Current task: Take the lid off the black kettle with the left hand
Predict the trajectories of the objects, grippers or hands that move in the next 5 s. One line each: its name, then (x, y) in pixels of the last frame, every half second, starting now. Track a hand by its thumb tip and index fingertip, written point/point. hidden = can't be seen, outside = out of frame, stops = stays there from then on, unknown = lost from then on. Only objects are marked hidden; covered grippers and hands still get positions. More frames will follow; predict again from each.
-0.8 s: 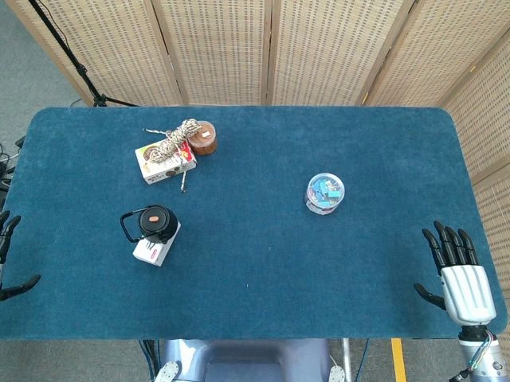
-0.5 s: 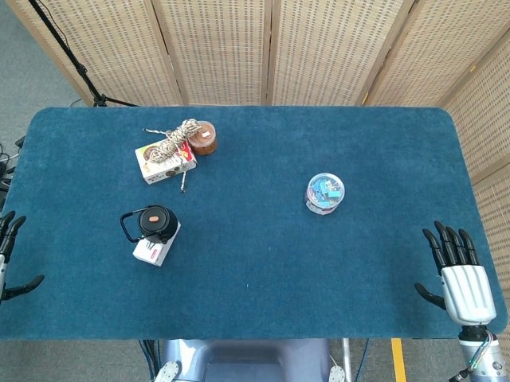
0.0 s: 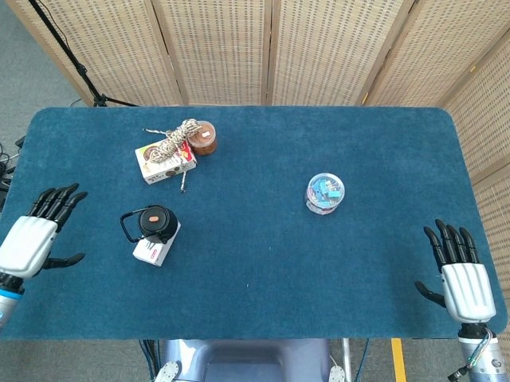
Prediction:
black kettle lid with brown knob: (154, 219) (154, 219) (154, 219) (154, 219) (154, 219) (154, 219) (155, 218) (153, 218) (145, 208) (117, 202) (116, 212)
left robot hand: (84, 255)/(87, 193) (119, 233)/(131, 201) (133, 227)/(143, 201) (145, 230)/(152, 207) (148, 231)/(154, 211) (149, 228)/(154, 212) (151, 226)/(154, 213) (150, 226)/(152, 213) (142, 216)/(144, 202) (115, 209)/(116, 197) (113, 219)/(115, 207)
right robot hand: (415, 283)/(425, 228) (419, 279)/(428, 224) (423, 276)/(433, 221) (425, 276)/(436, 220) (427, 276)/(438, 220) (427, 276)/(439, 221) (427, 276)/(439, 221) (427, 277)/(439, 221) (426, 278)/(438, 222) (422, 279)/(433, 224) (420, 280)/(429, 225)

